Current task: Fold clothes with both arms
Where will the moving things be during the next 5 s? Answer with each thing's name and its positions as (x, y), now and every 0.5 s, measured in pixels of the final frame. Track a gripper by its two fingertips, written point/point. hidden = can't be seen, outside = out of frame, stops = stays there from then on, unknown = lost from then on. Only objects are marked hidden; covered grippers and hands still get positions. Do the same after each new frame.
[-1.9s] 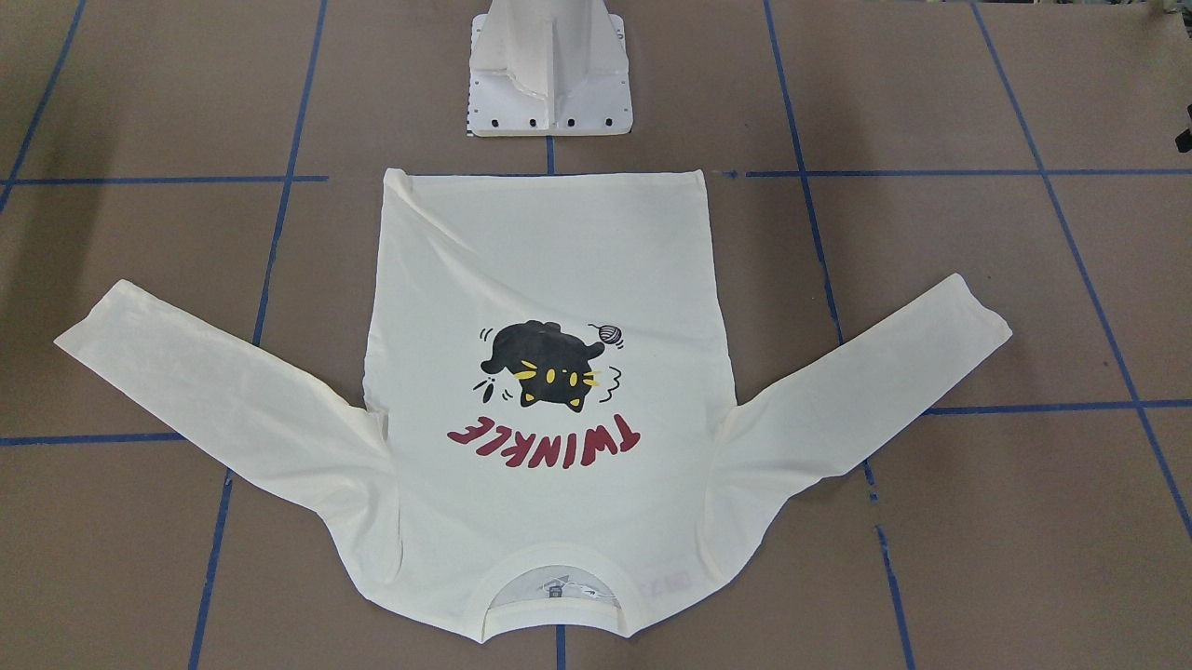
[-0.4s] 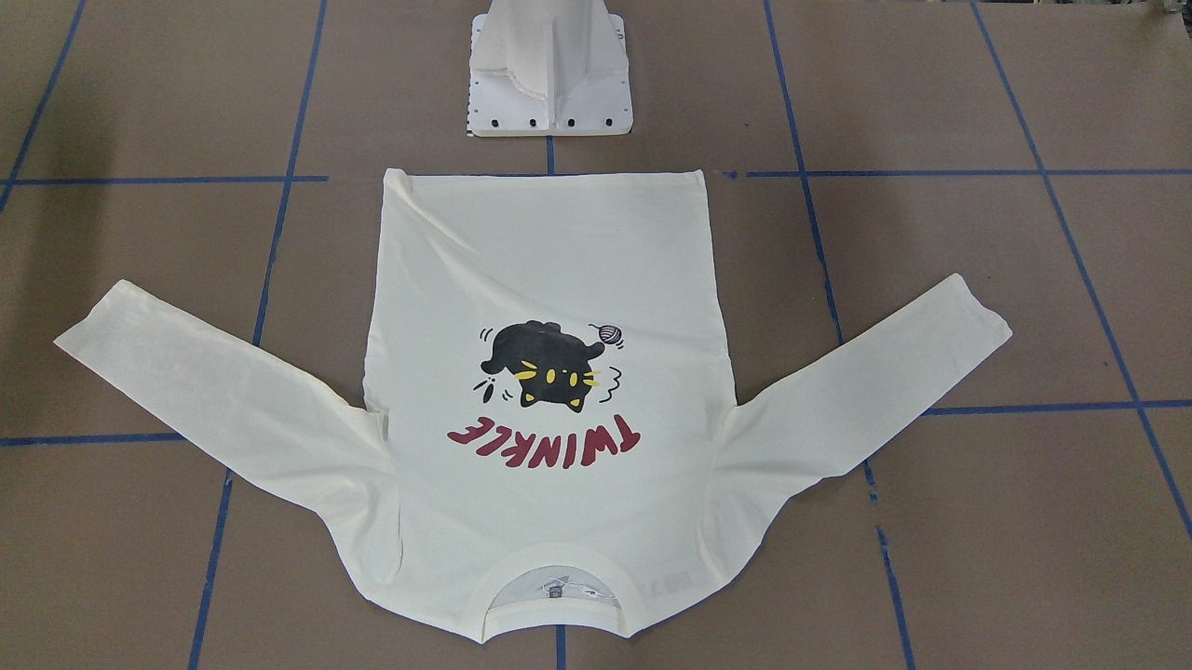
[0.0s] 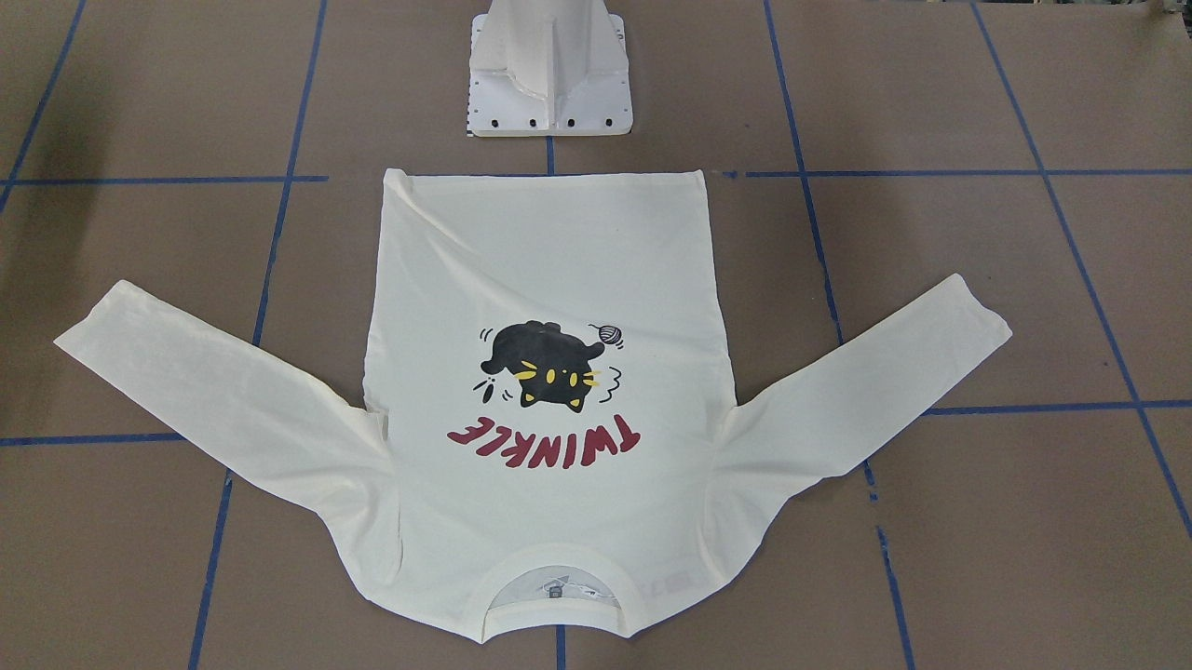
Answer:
cream long-sleeve shirt: (544, 404) (544, 404) (544, 404) (544, 404) (544, 404) (544, 404) (544, 404) (555, 405) (568, 407) (578, 408) (585, 408)
robot's right gripper: outside (12, 290)/outside (82, 342)/(28, 352) (97, 347)/(47, 358) (94, 345)/(54, 354) (78, 346)/(76, 346) (89, 338)/(88, 338) (130, 324)/(128, 324) (237, 326)/(235, 326) (445, 354)/(443, 354) (618, 389)/(617, 389)

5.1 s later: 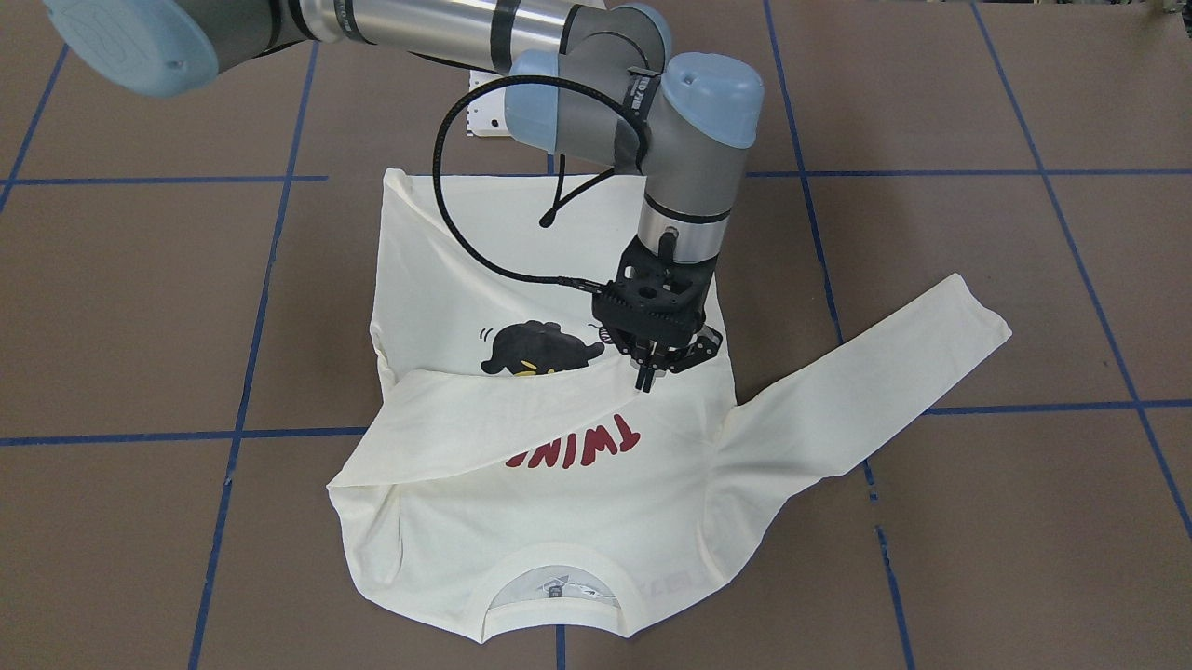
robot's left gripper: outside outside outside outside/(1108, 210) (1093, 263)/(1019, 228) (1039, 279)/(976, 252) (995, 289)/(943, 264) (973, 287)/(934, 268) (968, 289)/(935, 273) (953, 287)/(950, 285) (951, 326)/(951, 326)
robot's right gripper: (645, 389)/(644, 388) (716, 394)/(700, 387) (770, 381)/(687, 350) (589, 403)/(502, 381) (305, 378)/(210, 384) (68, 288)/outside (9, 253)/outside stops

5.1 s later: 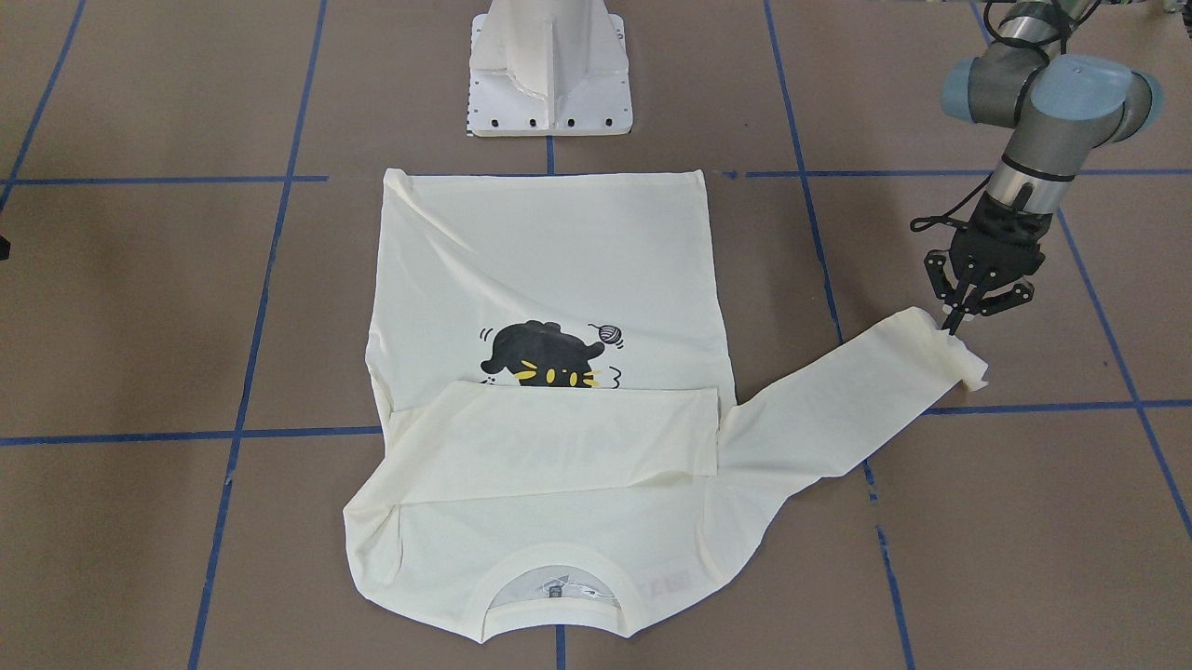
cream long-sleeve shirt: (585, 406) (572, 406) (560, 406) (553, 406) stops
robot's left gripper: (938, 342)/(938, 341) (824, 355)/(823, 355) (601, 350)/(600, 350) (470, 367)/(469, 367) (417, 370)/(416, 370) (381, 356)/(351, 353) (422, 330)/(345, 314) (593, 306)/(524, 284) (719, 253)/(654, 236) (727, 206)/(685, 201) (704, 183)/(680, 182)
robot's right gripper: (3, 254)/outside (0, 255)/outside outside outside outside outside (36, 264)/outside (227, 252)/(157, 260) (345, 189)/(289, 188) (349, 160)/(298, 156) (349, 161)/(297, 157)

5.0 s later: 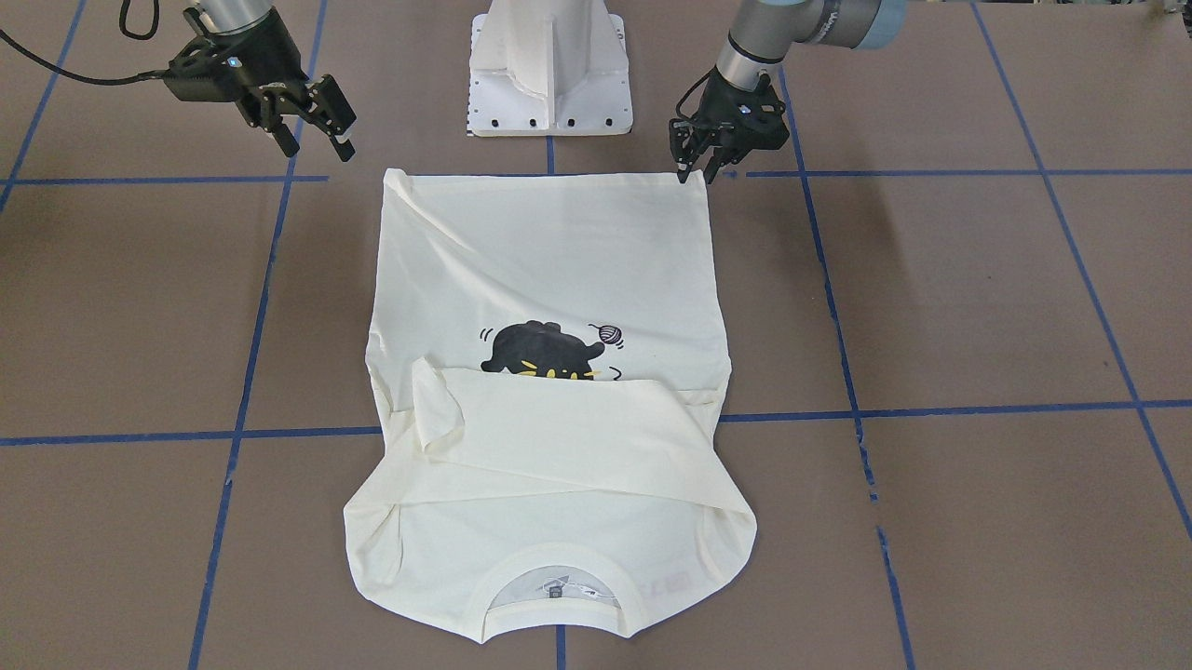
robot's right gripper: (349, 161)/(297, 157) (349, 161)/(298, 157) (349, 161)/(297, 157) (349, 161)/(297, 157) (349, 161)/(297, 157) (356, 162)/(309, 156) (390, 176)/(352, 167) (405, 183)/(368, 173) (406, 183)/(373, 174) (406, 182)/(383, 175) (395, 179)/(394, 179)

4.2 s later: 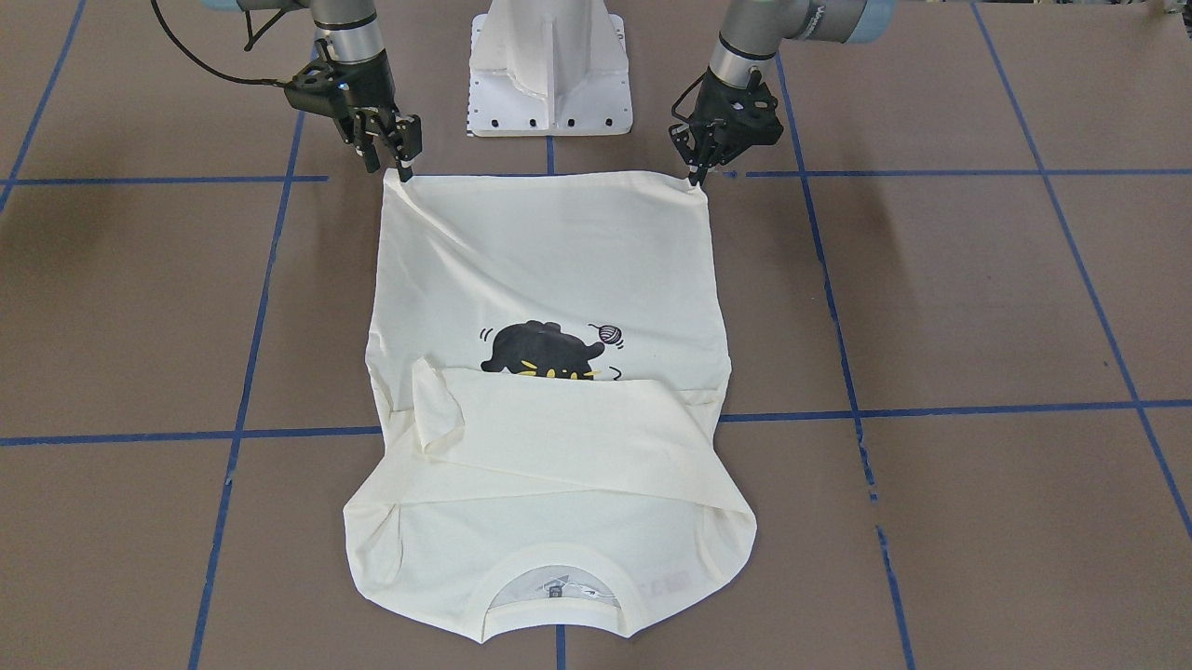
cream long-sleeve shirt: (549, 406) (549, 404) (549, 403) (548, 379) (543, 274) (544, 261) (552, 323) (553, 331) stops
robot's left gripper: (694, 186)/(693, 186) (695, 186)/(694, 186) (694, 181)/(693, 180) (708, 61)/(707, 61) (719, 3)/(718, 3) (733, 124)/(731, 124) (759, 237)/(757, 237) (741, 350)/(740, 350) (742, 386)/(741, 386) (749, 366)/(721, 361) (759, 266)/(698, 250)
robot's right gripper: (407, 183)/(376, 174) (400, 181)/(391, 178) (394, 175)/(393, 175) (367, 69)/(366, 69) (330, 17)/(329, 17) (342, 93)/(341, 92) (355, 215)/(354, 214) (359, 352)/(358, 352) (365, 406)/(364, 405) (377, 397)/(348, 388) (373, 363)/(303, 350)

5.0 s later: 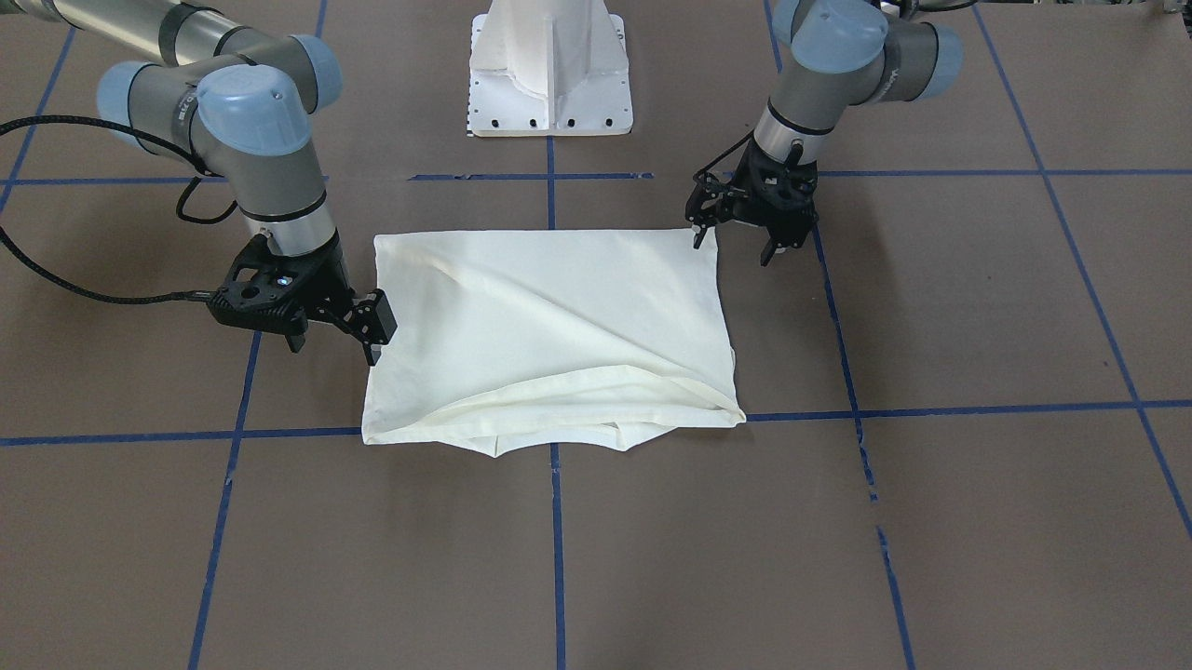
cream long-sleeve shirt: (553, 335) (553, 335) (553, 335) (553, 335) (590, 349) (624, 371) (643, 414) (663, 458) (667, 467) stops
robot's left gripper: (759, 266)/(698, 250) (727, 235)/(689, 228) (720, 237)/(690, 232) (705, 235)/(704, 235) (765, 287)/(763, 287) (825, 438)/(823, 437) (813, 577)/(812, 577) (856, 558)/(821, 549) (876, 506)/(802, 481) (874, 497)/(801, 474) (873, 496)/(800, 473)
robot's right gripper: (373, 363)/(303, 350) (372, 360)/(302, 349) (372, 361)/(301, 349) (372, 360)/(302, 349) (372, 360)/(302, 348) (374, 356)/(304, 344) (373, 337)/(302, 326) (413, 326)/(346, 314) (503, 369)/(449, 353) (541, 394)/(495, 380) (553, 393)/(514, 381)

